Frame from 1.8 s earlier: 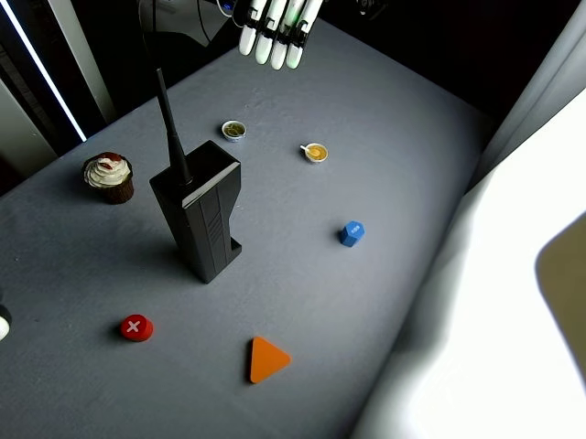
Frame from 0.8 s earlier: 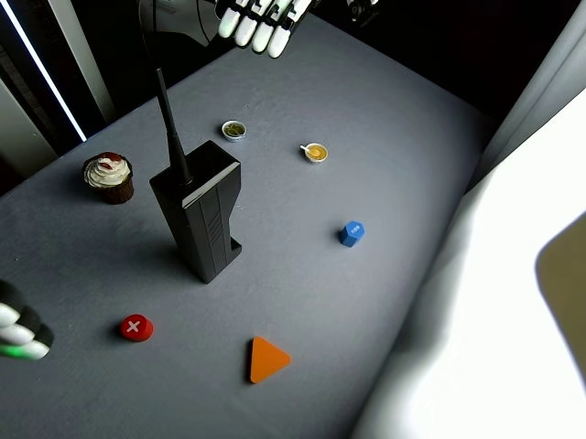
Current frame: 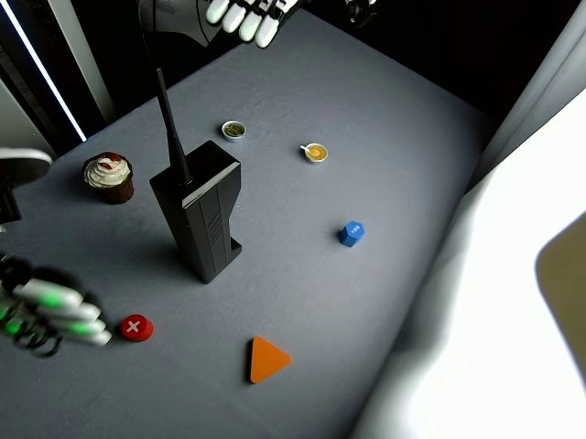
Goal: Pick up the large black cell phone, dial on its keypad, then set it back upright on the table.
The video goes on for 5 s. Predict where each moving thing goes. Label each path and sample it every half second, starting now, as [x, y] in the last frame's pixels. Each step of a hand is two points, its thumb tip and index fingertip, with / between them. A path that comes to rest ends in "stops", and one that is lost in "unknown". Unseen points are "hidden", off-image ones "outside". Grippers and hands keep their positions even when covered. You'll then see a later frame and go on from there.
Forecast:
large black cell phone: [201, 207] [201, 207] [201, 207] [201, 207] [201, 207] [201, 207] [201, 207] [201, 207] [204, 209] [207, 204] [209, 195]
left robot hand: [49, 161]/[80, 295] [80, 149]/[119, 262] [98, 145]/[138, 260] [119, 142]/[170, 245] [136, 144]/[184, 249] [152, 147]/[198, 259] [168, 145]/[212, 257] [179, 148]/[224, 257] [187, 165]/[234, 244] [190, 168]/[231, 206] [190, 160]/[226, 181]
right robot hand: [211, 0]/[211, 21] [201, 0]/[198, 16] [209, 0]/[210, 14] [205, 0]/[206, 21] [199, 0]/[198, 19] [205, 0]/[206, 19] [208, 0]/[211, 27] [205, 0]/[204, 36] [202, 0]/[198, 37] stops

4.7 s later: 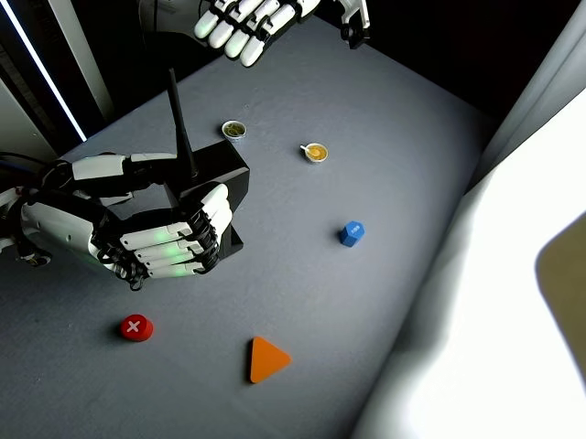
large black cell phone: [208, 200] [209, 192] [211, 184] [205, 172] [199, 161] [196, 147] [198, 130] [199, 114] [198, 102] [196, 99] [196, 97]
left robot hand: [190, 165]/[224, 188] [190, 157]/[227, 176] [191, 149]/[230, 163] [181, 135]/[221, 145] [171, 122]/[212, 128] [164, 105]/[207, 106] [162, 85]/[209, 79] [162, 65]/[211, 53] [162, 50]/[211, 36] [160, 46]/[209, 31] [159, 44]/[208, 29]
right robot hand: [203, 0]/[200, 36] [201, 0]/[198, 33] [200, 0]/[197, 30] [209, 10]/[202, 40] [219, 19]/[207, 49] [234, 29]/[217, 58] [257, 38]/[236, 66] [278, 49]/[253, 76] [290, 66]/[261, 92] [299, 78]/[270, 101] [301, 84]/[275, 99]

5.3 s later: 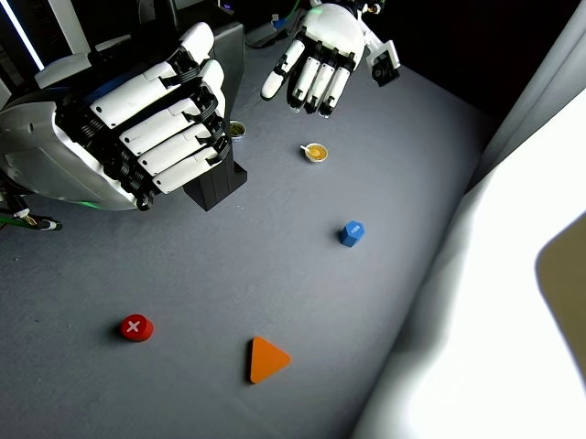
large black cell phone: [195, 96] [195, 95] [195, 94] [196, 95] [196, 95] [198, 103] [199, 120] [194, 136] [186, 157] [183, 182] [184, 203]
left robot hand: [158, 44]/[208, 28] [158, 43]/[208, 28] [158, 42]/[208, 27] [159, 41]/[208, 25] [160, 39]/[209, 22] [161, 47]/[210, 30] [160, 67]/[210, 49] [155, 85]/[205, 70] [149, 106]/[199, 98] [146, 135]/[196, 134] [151, 157]/[197, 164]
right robot hand: [294, 86]/[266, 96] [286, 95]/[255, 106] [279, 104]/[245, 115] [278, 102]/[242, 113] [279, 98]/[242, 109] [277, 86]/[240, 95] [271, 68]/[233, 73] [271, 61]/[231, 68] [276, 59]/[244, 78] [262, 58]/[253, 90] [243, 47]/[255, 92]

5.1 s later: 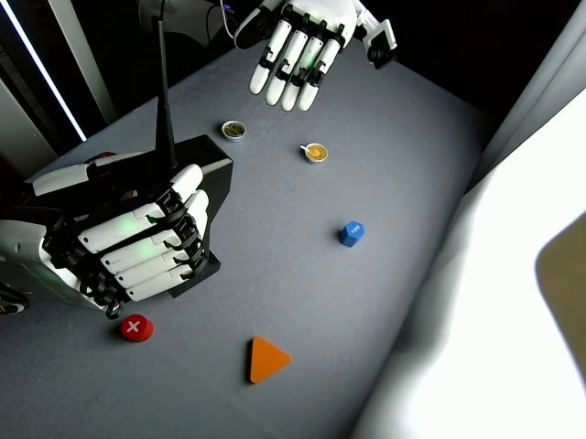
large black cell phone: [185, 206] [186, 200] [186, 207] [187, 214] [187, 217] [187, 219] [189, 220] [189, 219] [191, 218] [191, 212] [192, 209]
left robot hand: [153, 160]/[198, 168] [154, 158]/[199, 166] [154, 170]/[198, 182] [154, 175]/[200, 188] [157, 177]/[202, 187] [160, 177]/[204, 185] [163, 177]/[206, 185] [164, 177]/[206, 184] [166, 176]/[208, 182] [166, 170]/[208, 175] [167, 167]/[209, 169]

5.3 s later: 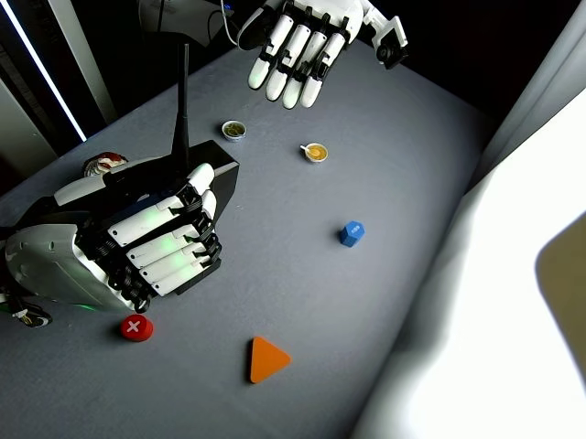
left robot hand: [168, 166]/[210, 167] [168, 166]/[210, 166] [166, 164]/[208, 165] [164, 163]/[206, 166] [168, 164]/[211, 168] [175, 160]/[217, 165] [178, 160]/[219, 165] [180, 163]/[222, 171] [181, 162]/[223, 170] [177, 164]/[219, 170] [173, 165]/[215, 171]

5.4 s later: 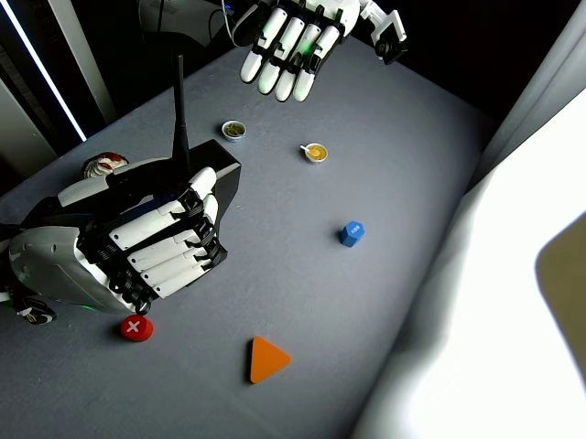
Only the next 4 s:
left robot hand: [169, 166]/[212, 171] [169, 170]/[212, 176] [169, 170]/[212, 176] [169, 170]/[212, 175] [169, 173]/[213, 178] [169, 174]/[213, 178] [169, 174]/[210, 181] [168, 175]/[204, 184] [165, 176]/[199, 187]
right robot hand: [236, 42]/[245, 80] [235, 41]/[244, 80] [231, 38]/[237, 78] [227, 37]/[233, 77] [224, 34]/[227, 74] [223, 32]/[227, 72] [223, 31]/[226, 71] [222, 30]/[225, 71] [227, 32]/[236, 76]

